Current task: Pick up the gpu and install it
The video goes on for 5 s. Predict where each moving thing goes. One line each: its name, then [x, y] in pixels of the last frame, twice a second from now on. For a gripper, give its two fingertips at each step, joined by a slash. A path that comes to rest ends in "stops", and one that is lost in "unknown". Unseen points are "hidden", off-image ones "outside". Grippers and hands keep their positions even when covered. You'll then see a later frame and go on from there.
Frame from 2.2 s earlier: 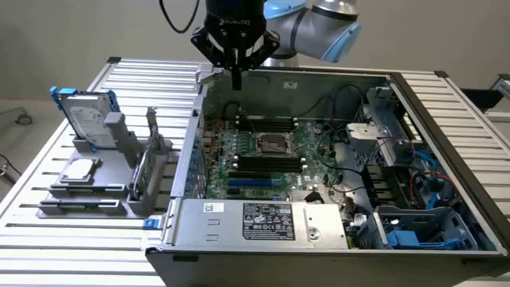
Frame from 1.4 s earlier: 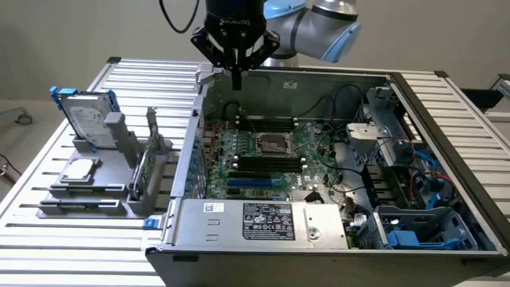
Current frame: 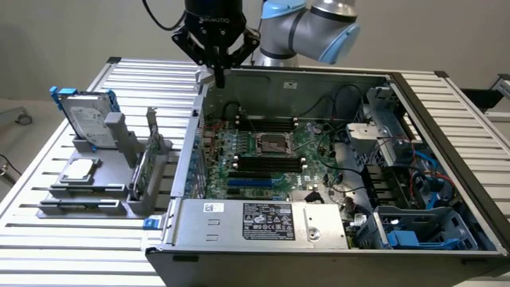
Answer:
gripper: [220, 84]/[219, 84] [206, 83]/[206, 83] [193, 83]/[193, 83] [179, 83]/[179, 83] [166, 83]/[166, 83] [153, 84]/[153, 84] [141, 85]/[140, 85] [133, 87]/[132, 86] stops

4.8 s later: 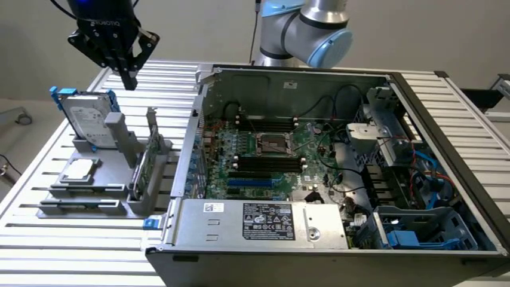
gripper: [132, 87]/[131, 87] [132, 87]/[131, 87] [138, 87]/[125, 87] [142, 92]/[123, 91] [143, 98]/[124, 97] [143, 105]/[124, 104] [142, 113]/[123, 112] [142, 121]/[123, 120] [143, 126]/[124, 125] [144, 131]/[125, 130] [145, 135]/[126, 134]

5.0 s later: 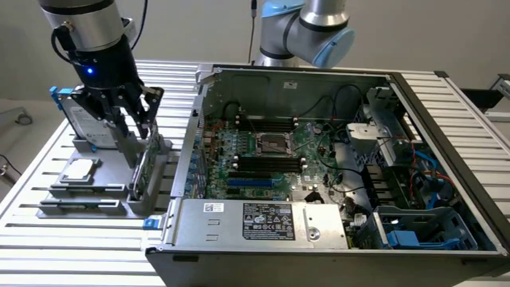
gripper: [145, 135]/[126, 134] [145, 139]/[127, 138] [146, 142]/[128, 142] [146, 146]/[129, 145] [148, 149]/[130, 148] [149, 152]/[131, 151] [150, 155]/[133, 155] [151, 158]/[134, 158] stops

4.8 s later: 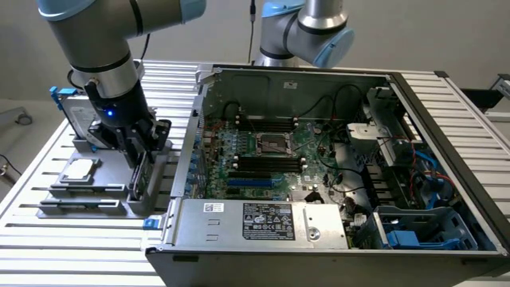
graphics card: [145, 165] [145, 165] [145, 165] [145, 165] [144, 165] [144, 165] [144, 165] [144, 165] [142, 161] [139, 157] [137, 152]
gripper: [153, 159]/[136, 159] [153, 160]/[136, 160] [153, 160]/[136, 160] [151, 160]/[139, 160] [150, 160]/[140, 160] [149, 160]/[140, 160] [149, 160]/[140, 160] [148, 160]/[140, 160] [147, 158]/[138, 158] [145, 154]/[137, 154] [142, 146]/[133, 146]

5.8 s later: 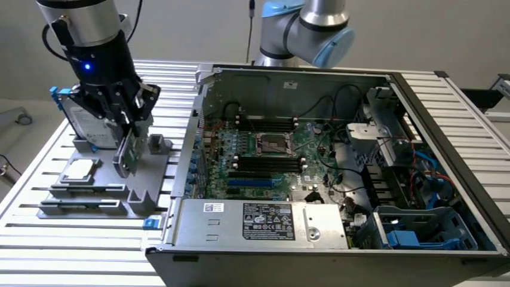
graphics card: [132, 144] [130, 136] [129, 127] [134, 118] [142, 108] [153, 98] [167, 96] [180, 96] [194, 96] [211, 98] [228, 102]
gripper: [137, 132]/[127, 132] [134, 123]/[124, 123] [135, 113]/[124, 113] [140, 102]/[129, 102] [149, 91]/[138, 91] [160, 82]/[149, 81] [174, 78]/[162, 78] [189, 78]/[178, 78] [205, 79]/[194, 78] [221, 82]/[210, 82] [236, 86]/[225, 86]

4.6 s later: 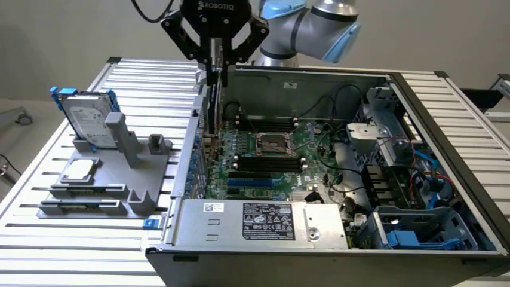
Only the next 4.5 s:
graphics card: [214, 99] [231, 102] [247, 106] [258, 110] [269, 114] [280, 117] [287, 120] stops
gripper: [224, 83]/[213, 83] [239, 87]/[228, 86] [253, 91]/[243, 91] [267, 95]/[257, 95] [280, 99]/[270, 99] [289, 103]/[279, 103] [288, 107]/[279, 107] stops

